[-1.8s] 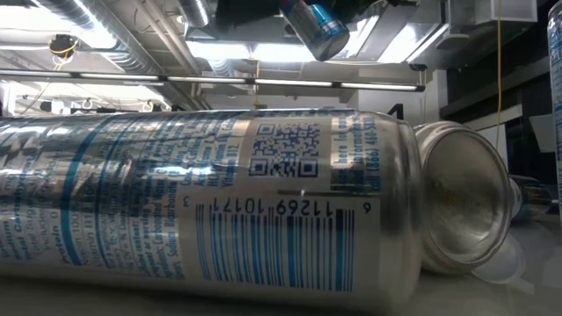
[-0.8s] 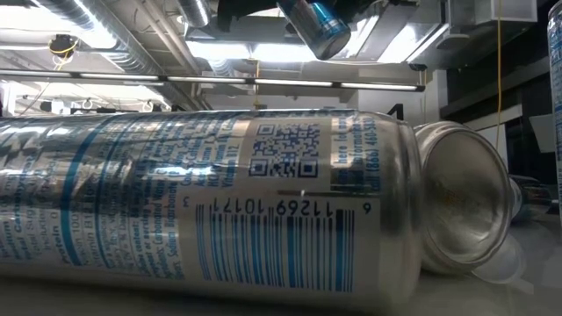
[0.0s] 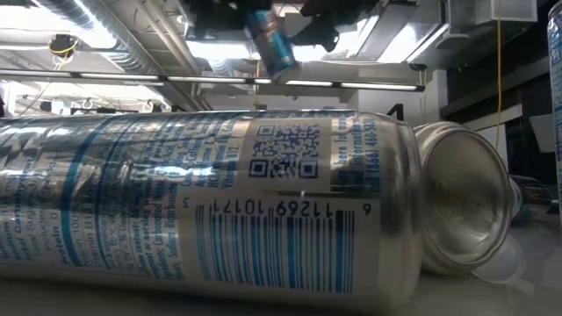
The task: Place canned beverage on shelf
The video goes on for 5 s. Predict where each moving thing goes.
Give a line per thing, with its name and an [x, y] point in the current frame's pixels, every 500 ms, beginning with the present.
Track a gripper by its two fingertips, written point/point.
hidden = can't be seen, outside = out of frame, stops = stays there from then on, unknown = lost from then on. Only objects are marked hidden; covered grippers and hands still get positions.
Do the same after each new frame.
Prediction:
blue and silver beverage can: [270, 42] [241, 81] [230, 121] hidden hidden hidden hidden hidden hidden hidden hidden
robot's left gripper: [259, 25]/[267, 9] [238, 64]/[244, 56] [232, 107]/[238, 103] [222, 123]/[228, 120] [224, 128]/[229, 126] [223, 130]/[227, 128] [223, 130]/[227, 129] [223, 130]/[227, 129] [220, 130]/[226, 131] [220, 128]/[227, 130] [217, 121]/[224, 124]
robot's right gripper: [301, 14]/[294, 42] [301, 21]/[296, 47] [296, 36]/[294, 52] [298, 42]/[297, 57] stops

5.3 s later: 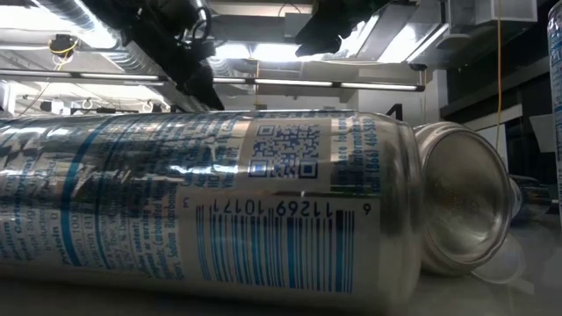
robot's left gripper: [215, 106]/[223, 108] [217, 85]/[225, 86] [225, 74]/[235, 63] [231, 60]/[239, 31] [205, 25]/outside [190, 8]/outside [194, 15]/outside [197, 26]/outside stops
robot's right gripper: [295, 42]/[296, 55] [295, 42]/[296, 55] [295, 42]/[296, 55] [304, 42]/[304, 62] outside/[314, 30] [335, 19]/[367, 51] [351, 74]/[387, 94] [406, 87]/[436, 95] [423, 86]/[459, 99] [397, 99]/[438, 116] [383, 94]/[430, 114]

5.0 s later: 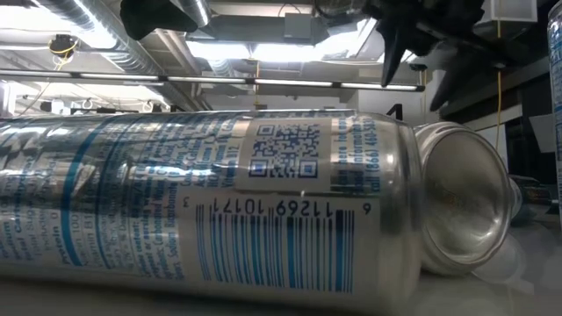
blue and silver beverage can: [518, 197] [518, 197] [518, 197] [518, 197] [518, 197] [515, 197] [468, 173] [384, 127] [320, 87] [280, 62] [241, 38]
robot's left gripper: [197, 29]/outside [197, 29]/outside [197, 29]/outside [197, 29]/outside [197, 29]/outside [197, 28]/outside [197, 28]/outside [194, 9]/outside outside [204, 13]/outside [208, 18]/outside
robot's right gripper: [383, 91]/[429, 112] [386, 139]/[439, 153] [383, 167]/[437, 178] [376, 181]/[429, 193] [369, 192]/[420, 204] [367, 212]/[418, 222] [373, 216]/[412, 223] [327, 171]/[360, 180] [263, 92]/[288, 99] [235, 54]/[257, 57] [229, 57]/[249, 56]

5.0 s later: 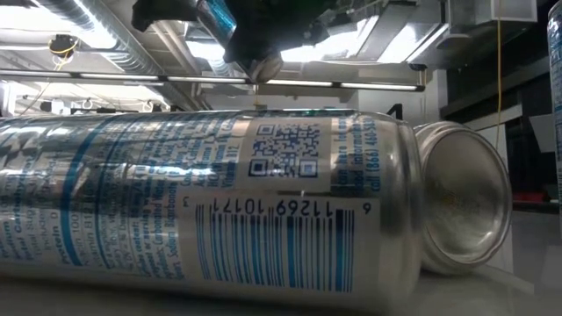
blue and silver beverage can: [238, 36] [237, 35] [238, 31] [238, 28] [240, 29] [243, 27] [247, 35] [251, 42] [254, 48] stops
robot's left gripper: [208, 20]/outside [212, 30]/outside [214, 33]/outside [223, 30]/outside [228, 36]/[245, 5] [231, 31]/[247, 0] [231, 30]/[244, 5] [239, 41]/[252, 19] [244, 43]/[255, 21] stops
robot's right gripper: [230, 57]/[249, 56] [227, 56]/[246, 55] [227, 49]/[246, 47] [229, 48]/[248, 46] [232, 49]/[251, 47] [236, 49]/[256, 46] [226, 50]/[253, 47] [240, 67]/[261, 57] [253, 73]/[272, 61] [245, 66]/[266, 57] [240, 64]/[267, 56]

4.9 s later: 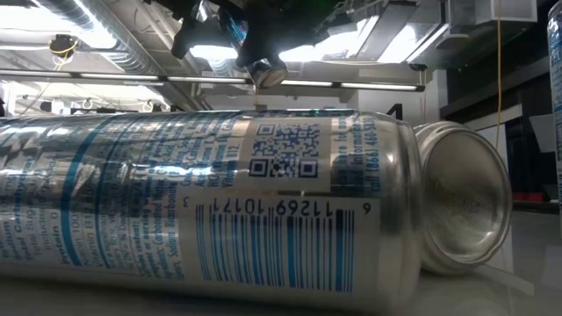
blue and silver beverage can: [252, 48] [251, 52] [253, 64] [257, 95] [253, 108] [252, 123] [252, 133] hidden hidden hidden hidden
robot's left gripper: [244, 44]/[255, 21] [244, 45]/[254, 24] [246, 55]/[254, 39] [257, 95]/[264, 84] [255, 106]/[257, 100] [250, 115]/[251, 111] [253, 135]/[253, 132] [252, 136]/[253, 133] stops
robot's right gripper: [239, 64]/[267, 56] [267, 48]/[289, 41] [322, 62]/[330, 67] [301, 61]/[305, 74] [285, 65]/[293, 78] [273, 70]/[283, 83] stops

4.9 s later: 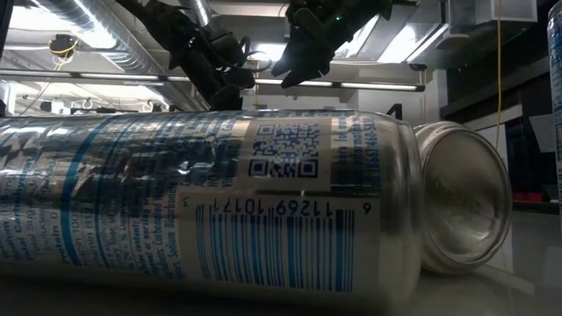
robot's left gripper: [249, 138]/[251, 136] [248, 120]/[251, 119] [240, 89]/[246, 85] [175, 87]/[192, 86] [160, 135]/[178, 127] [169, 156]/[187, 146] [180, 157]/[197, 145] [183, 156]/[201, 140] [179, 157]/[198, 143] [176, 124]/[192, 108] [183, 84]/[194, 64]
robot's right gripper: [273, 74]/[282, 85] [273, 73]/[282, 85] [266, 94]/[277, 103] [259, 108]/[271, 115] [259, 108]/[271, 115] [258, 107]/[270, 114] [258, 107]/[270, 114] [258, 107]/[270, 114] [258, 107]/[270, 114] [273, 95]/[283, 104] [312, 53]/[317, 67]

